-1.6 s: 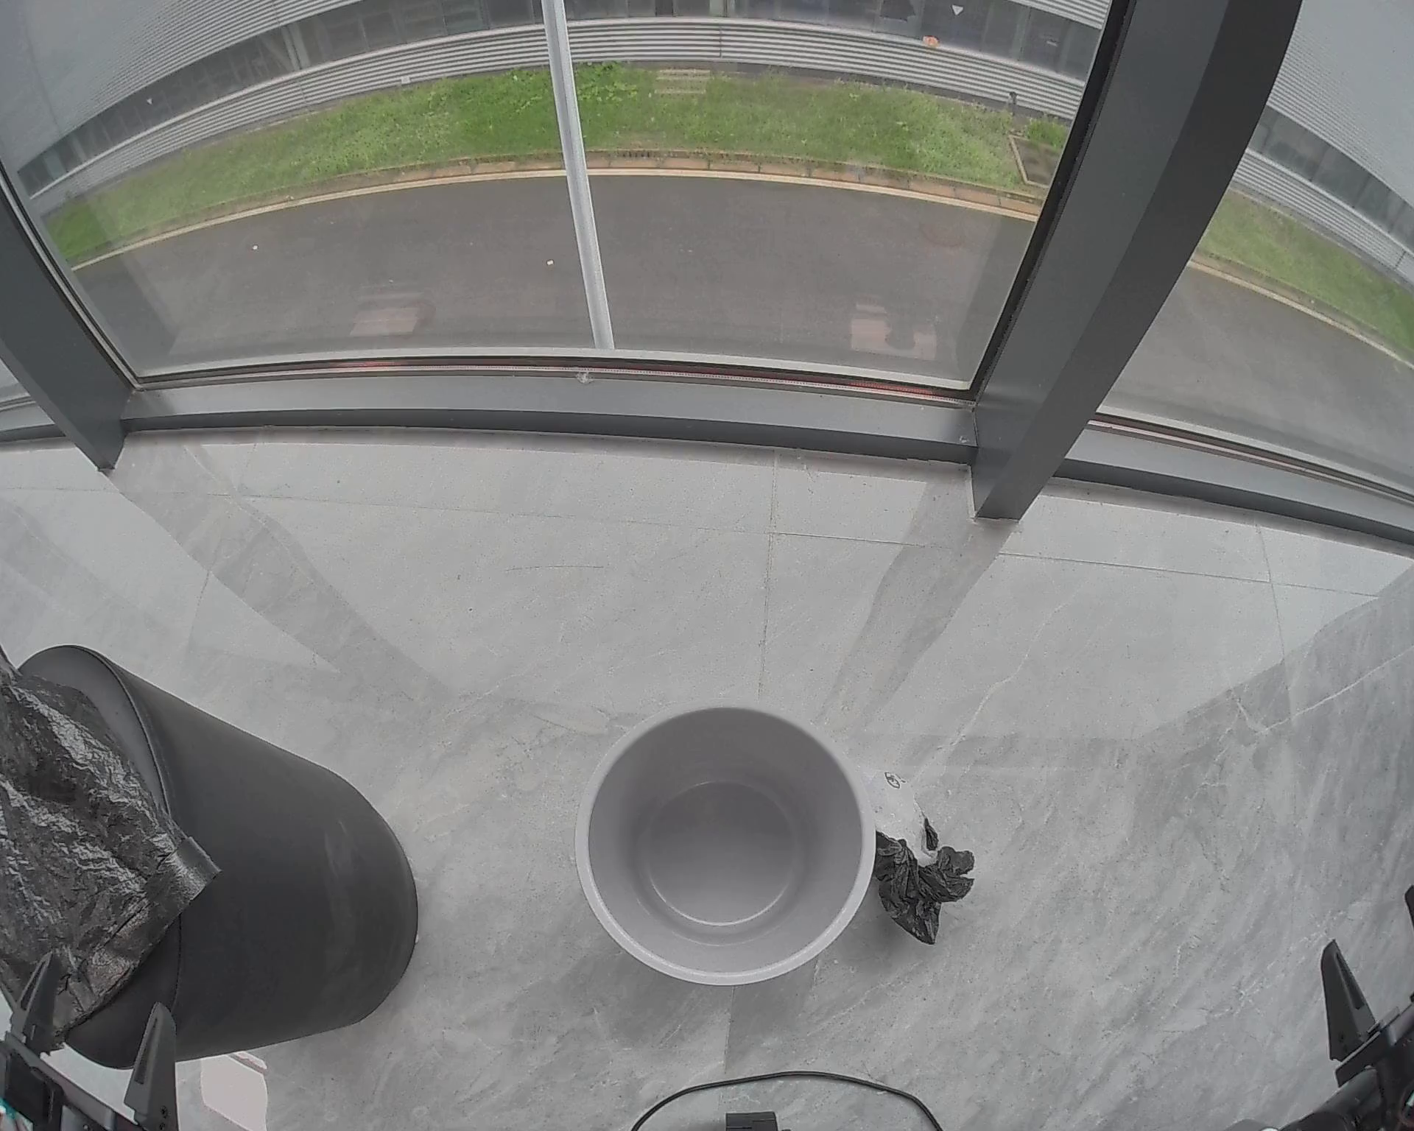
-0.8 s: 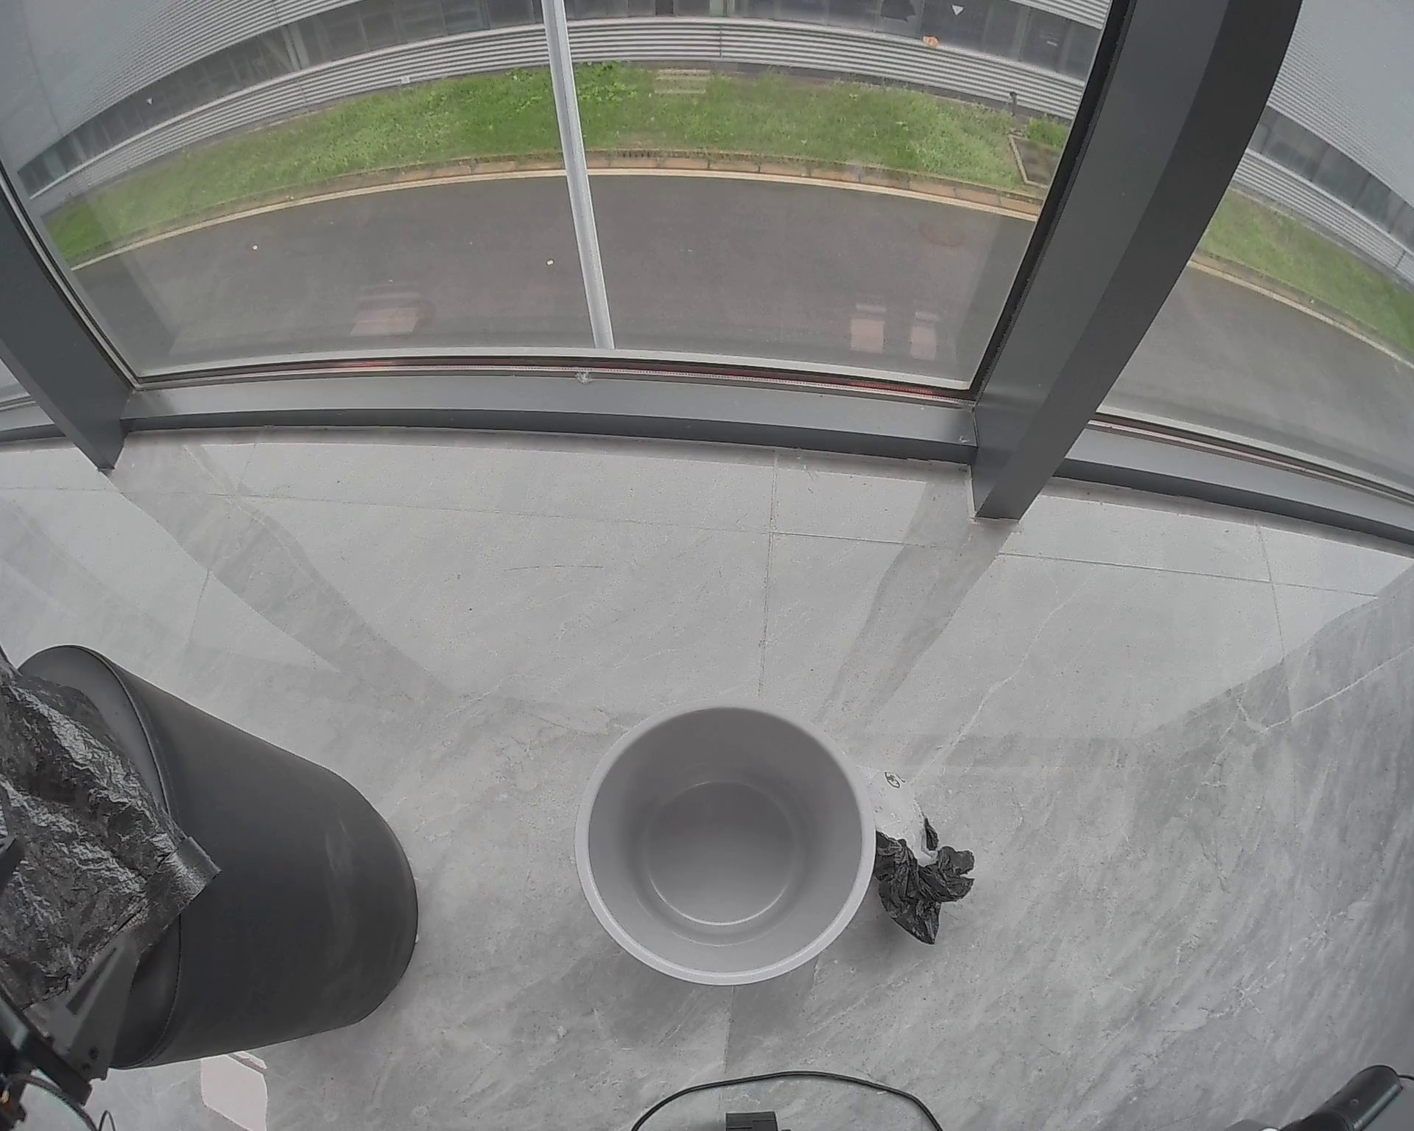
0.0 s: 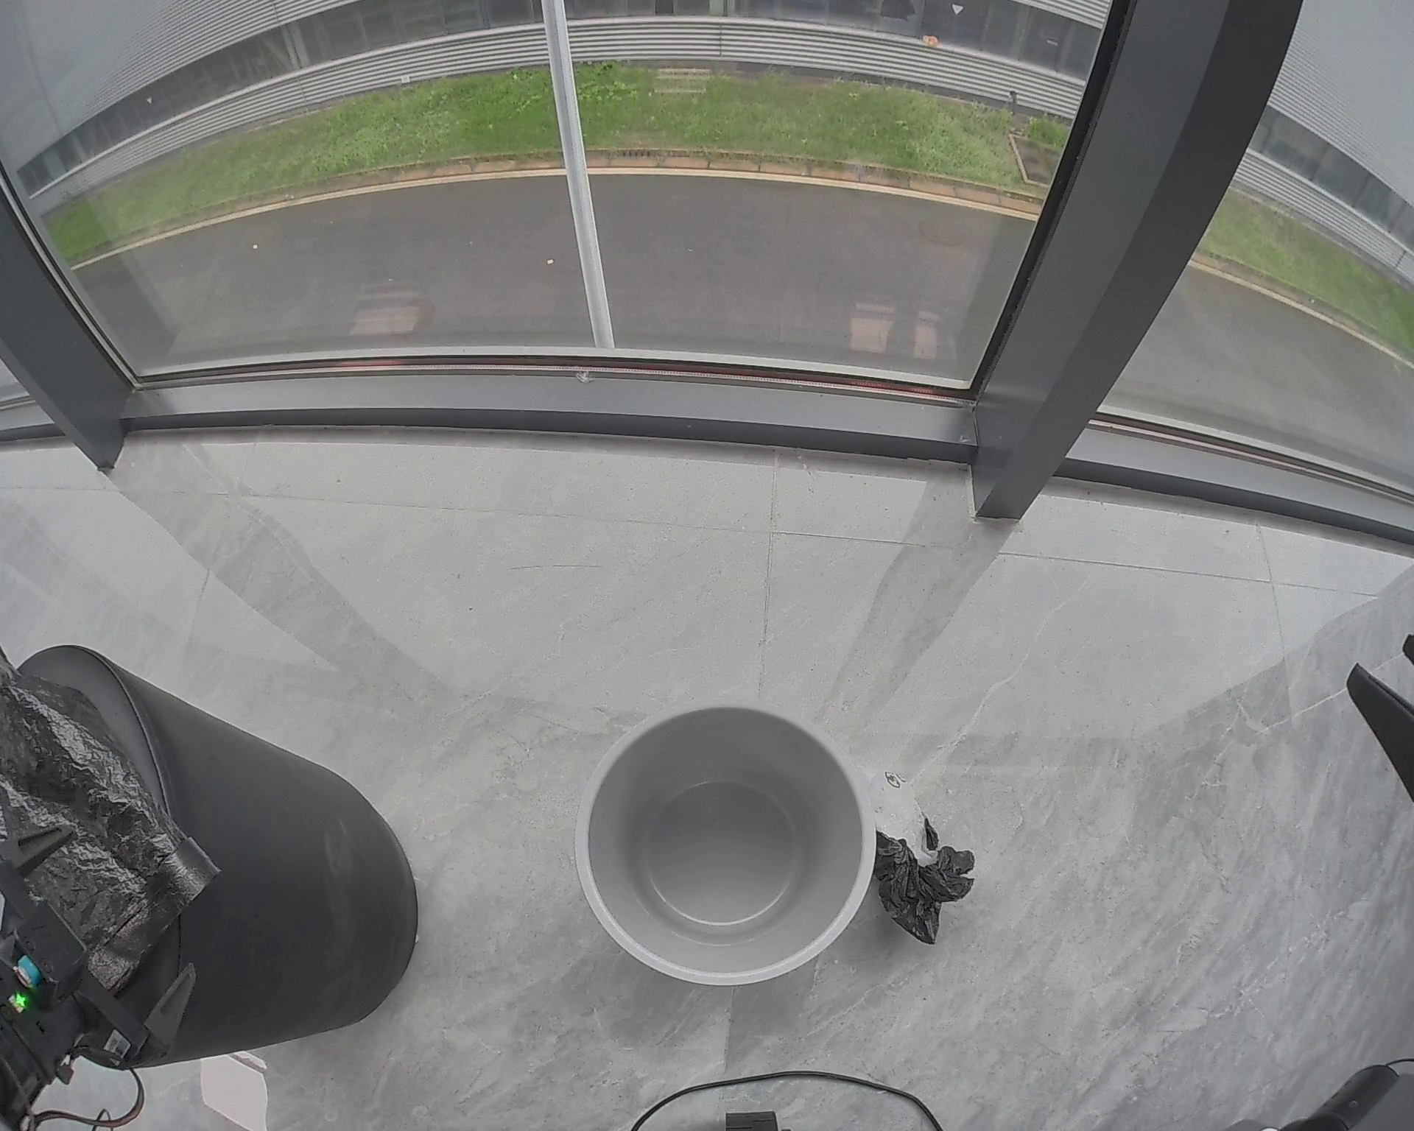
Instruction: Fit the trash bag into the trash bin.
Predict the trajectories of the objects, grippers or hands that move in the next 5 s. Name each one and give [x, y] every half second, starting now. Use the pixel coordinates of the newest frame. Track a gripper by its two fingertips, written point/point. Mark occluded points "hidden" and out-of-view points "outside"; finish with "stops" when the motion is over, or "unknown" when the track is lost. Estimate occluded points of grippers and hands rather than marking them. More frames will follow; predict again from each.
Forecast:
black plastic trash bag: [71, 851] [71, 851] [71, 851] [71, 851] [62, 851] [49, 844] [126, 757] [320, 563] [407, 572] [331, 623] [342, 619]
robot's left gripper: [76, 838]/[190, 967] [83, 822]/[196, 944] [109, 797]/[216, 915] [103, 748]/[208, 853] [151, 795]/[169, 813] [143, 789]/[149, 795] [128, 551]/[134, 550] [269, 311]/[272, 301] [302, 310]/[299, 294] [297, 314]/[294, 298] [276, 305]/[270, 286]
robot's right gripper: [1363, 673]/[1412, 645] [1355, 687]/[1406, 658] [1356, 687]/[1407, 659] [1357, 691]/[1407, 662] [1348, 709]/[1400, 678] [1349, 705]/[1401, 674] [1383, 572]/outside [1103, 500]/[1161, 516] [799, 636]/[922, 608] [667, 826]/[808, 750] [586, 888]/[729, 808]

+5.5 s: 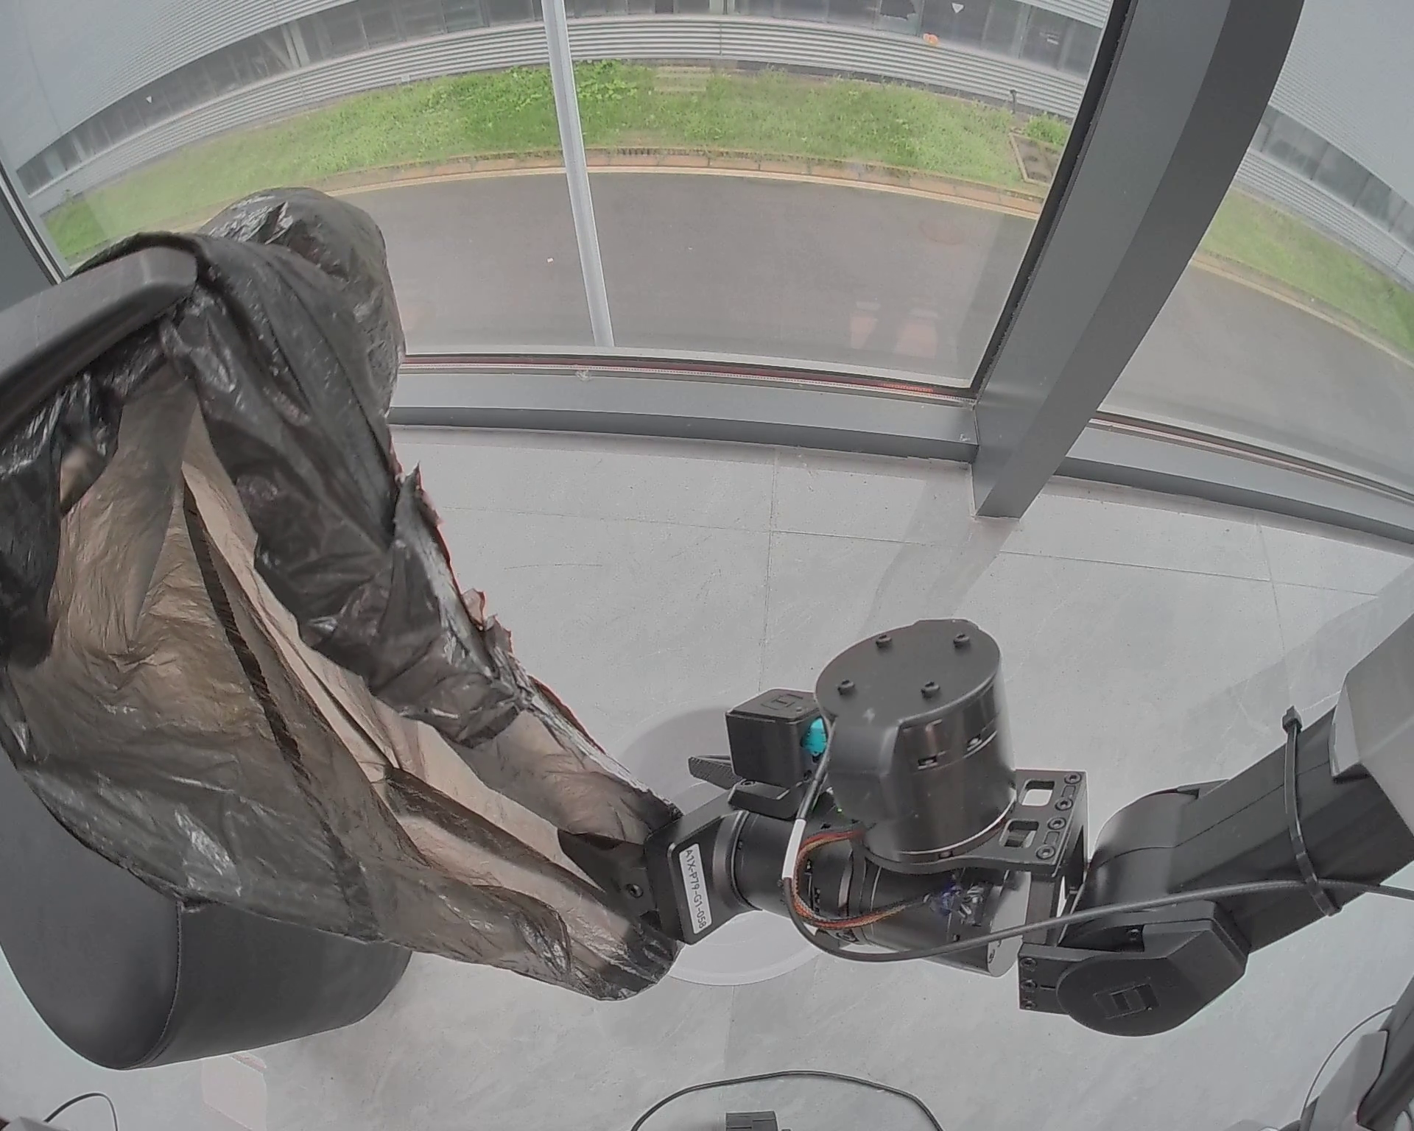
black plastic trash bag: [287, 630] [309, 652] [552, 828] [705, 911] [779, 894] [752, 922] [725, 950] [681, 967] [664, 959] [671, 928] [690, 897]
robot's left gripper: [189, 291]/[179, 269] [218, 351]/[208, 331] [433, 649]/[433, 641] [545, 774]/[546, 768] [653, 781]/[655, 775] [651, 845]/[653, 841] [604, 849]/[606, 844] [584, 865]/[586, 860] [559, 860]/[560, 855] [554, 835]/[555, 831] [584, 786]/[585, 781]
robot's right gripper: [570, 827]/[690, 768] [661, 801]/[667, 798] [827, 901]/[832, 896] [944, 861]/[949, 856] [975, 797]/[980, 792] [895, 889]/[899, 884] [817, 957]/[822, 952] [750, 1029]/[755, 1024] [738, 998]/[743, 994] [764, 942]/[769, 939] [781, 854]/[785, 852]

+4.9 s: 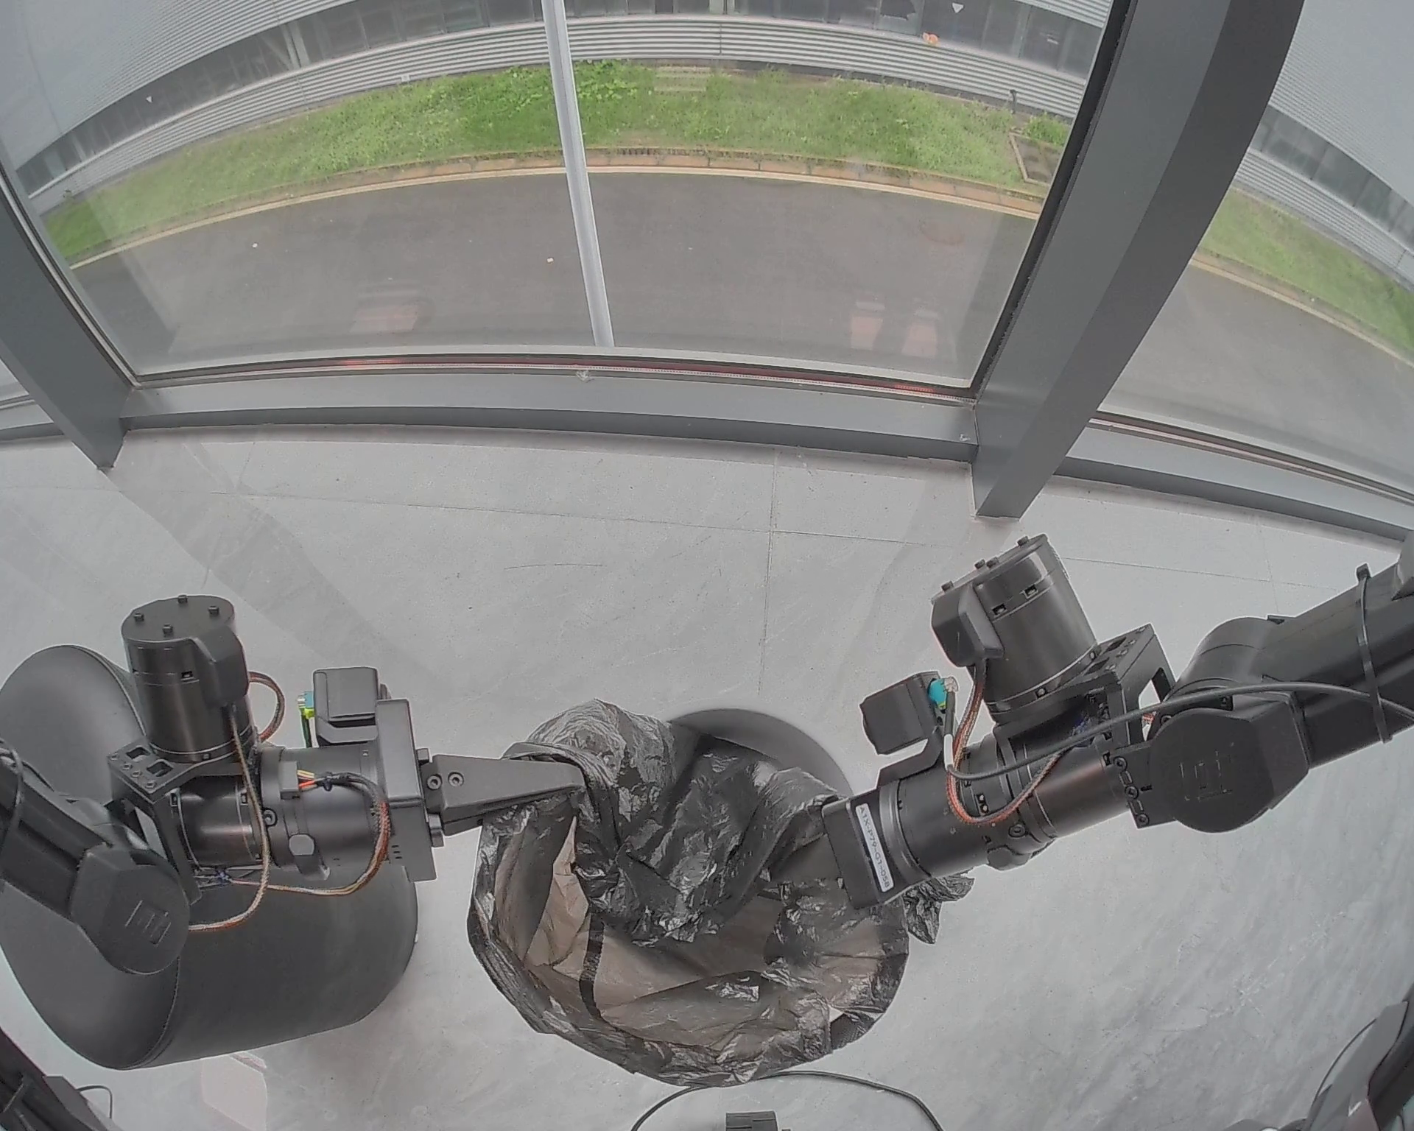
black plastic trash bag: [685, 901] [711, 879] [723, 875] [725, 890] [725, 910] [725, 906] [725, 901] [724, 890] [711, 899] stops
robot's left gripper: [578, 787]/[579, 782] [599, 785]/[600, 781] [611, 792]/[612, 788] [618, 842]/[619, 838] [620, 875]/[623, 874] [626, 876]/[628, 876] [620, 859]/[622, 858] [619, 859]/[621, 858] [623, 857]/[625, 856] [624, 854]/[627, 853] [623, 841]/[625, 840]
robot's right gripper: [776, 866]/[780, 864] [808, 818]/[812, 817] [815, 789]/[818, 788] [814, 830]/[818, 830] [808, 867]/[812, 866] [813, 878]/[817, 877] [820, 849]/[823, 847] [785, 852]/[872, 813] [779, 814]/[869, 763] [759, 865]/[836, 782] [713, 888]/[784, 800]

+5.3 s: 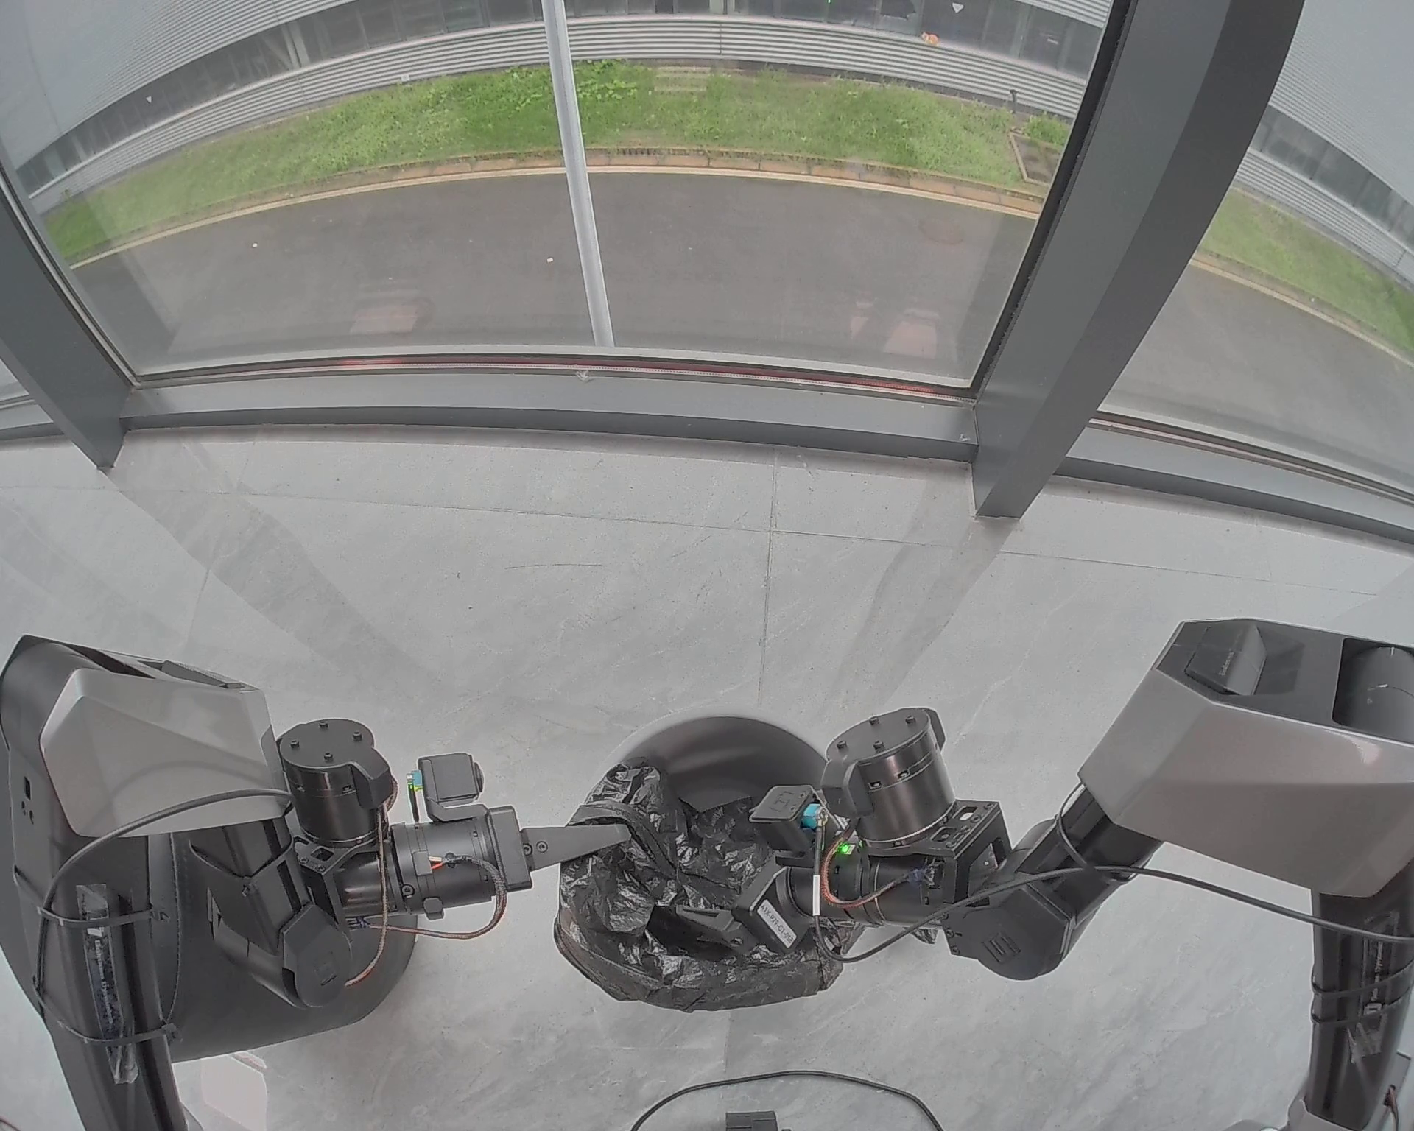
black plastic trash bag: [700, 895] [698, 895] [698, 892] [699, 889] [705, 876] [714, 854] [718, 831] [713, 823] [713, 826] [712, 834] [707, 846]
robot's left gripper: [623, 839]/[625, 838] [622, 839]/[624, 838] [622, 838]/[624, 837] [621, 838]/[623, 837] [622, 839]/[625, 838] [622, 826]/[624, 826] [624, 780]/[626, 780] [590, 738]/[592, 737] [585, 735]/[587, 734] [573, 760]/[602, 734] [571, 760]/[601, 735]
robot's right gripper: [686, 905]/[757, 815] [664, 903]/[734, 818] [700, 859]/[705, 854] [723, 856]/[726, 851] [772, 777]/[776, 773] [769, 702]/[773, 698] [757, 667]/[761, 663] [758, 667]/[763, 664] [761, 675]/[765, 672] [723, 702]/[802, 644] [720, 698]/[811, 632]

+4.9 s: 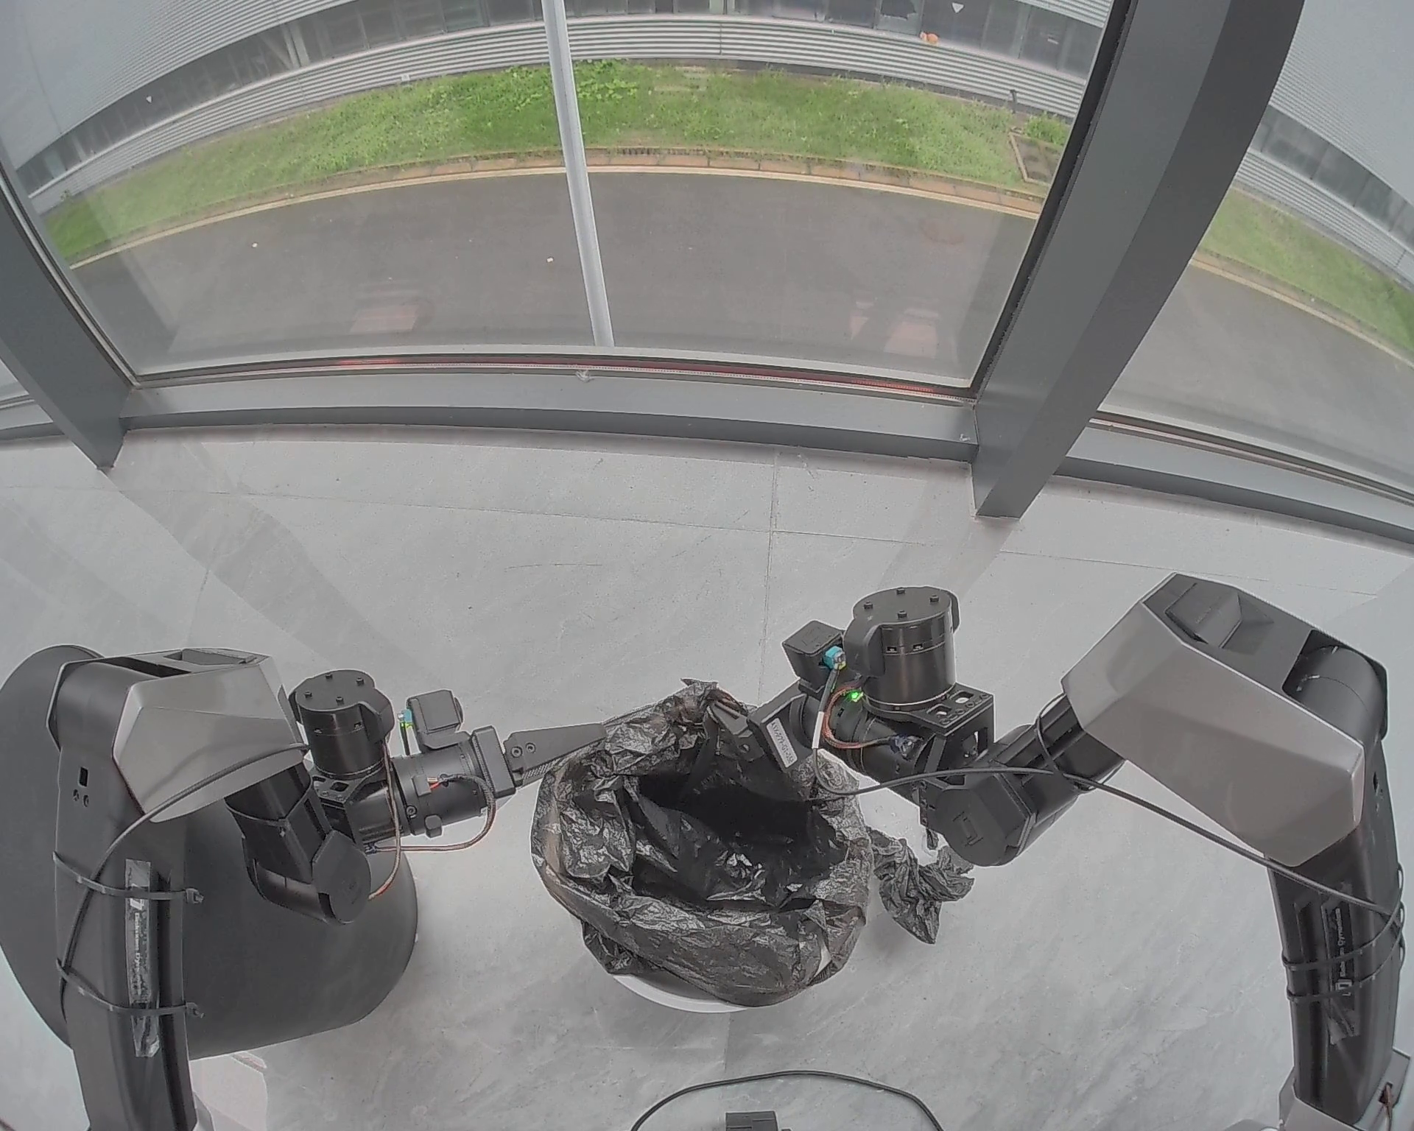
robot's left gripper: [572, 760]/[602, 735] [580, 759]/[610, 743] [591, 772]/[627, 767] [590, 772]/[626, 766] [591, 773]/[626, 767] [591, 782]/[629, 775] [572, 810]/[662, 826] [557, 884]/[666, 926] [507, 927]/[618, 974] [502, 947]/[612, 993] [507, 947]/[615, 974]
robot's right gripper: [720, 701]/[809, 636] [687, 745]/[782, 676] [656, 713]/[754, 647] [656, 715]/[749, 653] [654, 712]/[745, 655] [683, 686]/[781, 633] [812, 708]/[911, 669] [900, 715]/[988, 685] [900, 725]/[987, 694] [894, 742]/[981, 710] [863, 776]/[950, 738]

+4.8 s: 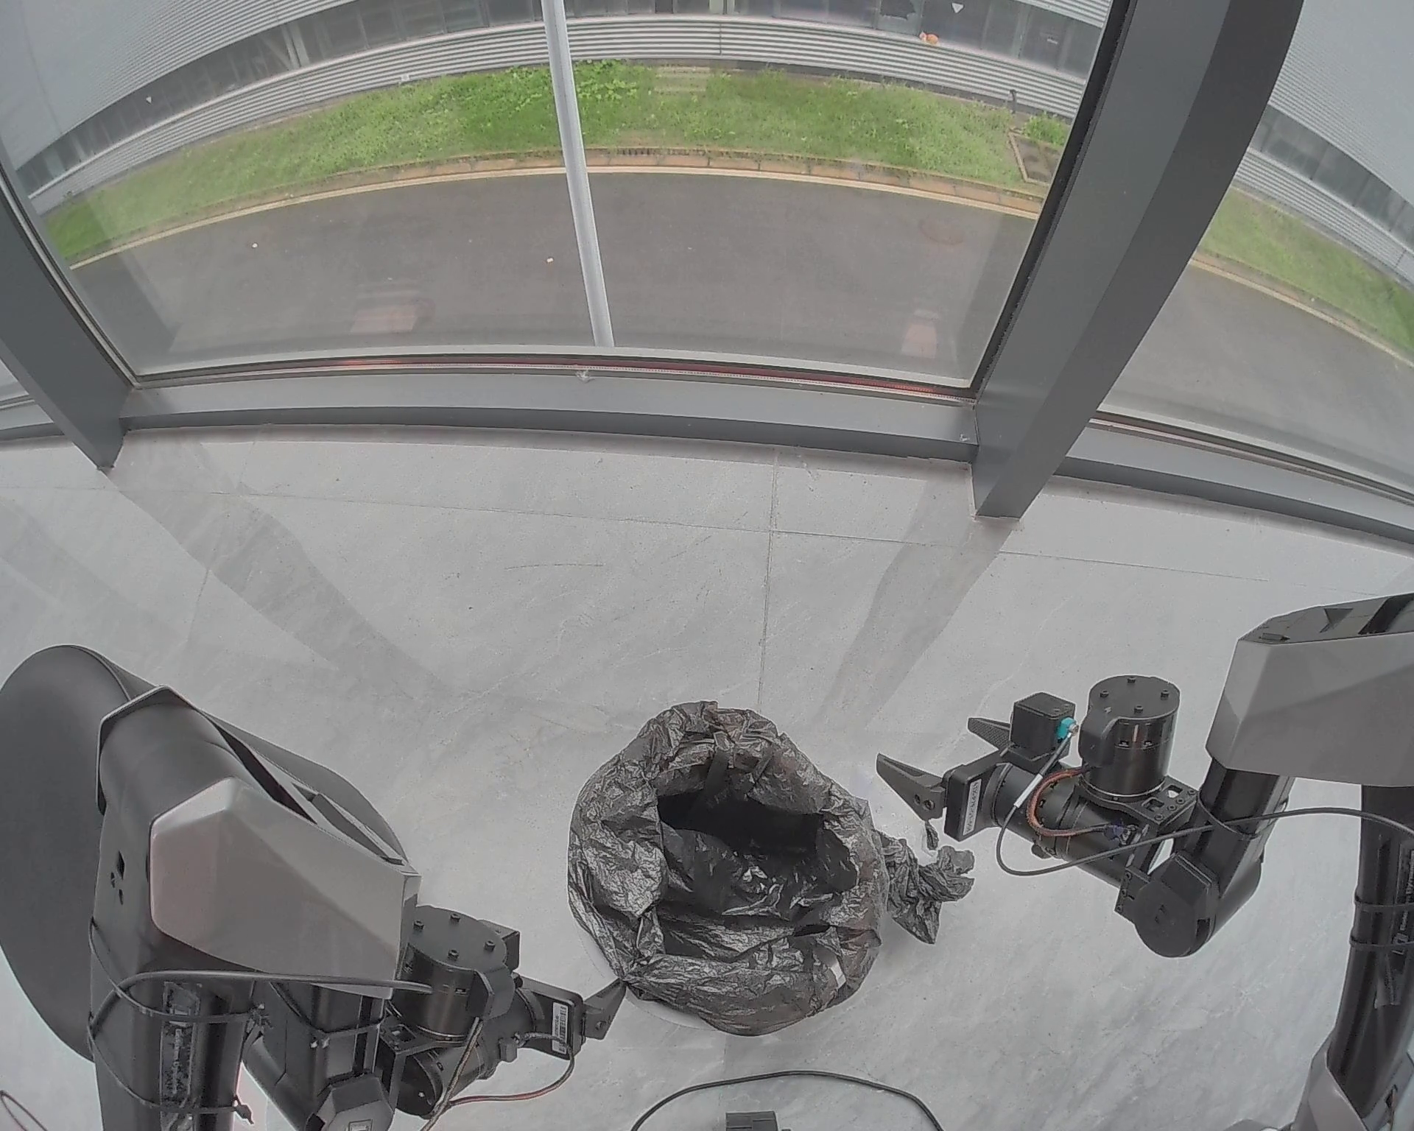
black plastic trash bag: [725, 866] [725, 866] [725, 861] [726, 861] [731, 857] [751, 834] [768, 813] stops
grey round trash bin: [718, 881] [718, 881] [718, 881] [719, 880] [725, 877] [746, 855] [762, 837] stops
robot's left gripper: [509, 955]/[618, 988] [507, 931]/[615, 950] [506, 903]/[615, 918] [505, 900]/[614, 915] [506, 901]/[615, 916] [507, 904]/[615, 919] [508, 907]/[616, 922] [508, 905]/[617, 920] [505, 901]/[613, 915] stops
robot's right gripper: [884, 760]/[970, 726] [789, 814]/[880, 762] [671, 850]/[766, 790] [646, 854]/[739, 798] [666, 844]/[757, 789] [684, 813]/[777, 762] [708, 784]/[803, 736] [689, 828]/[788, 771] [664, 932]/[767, 853] [663, 954]/[762, 876] [637, 970]/[735, 887]

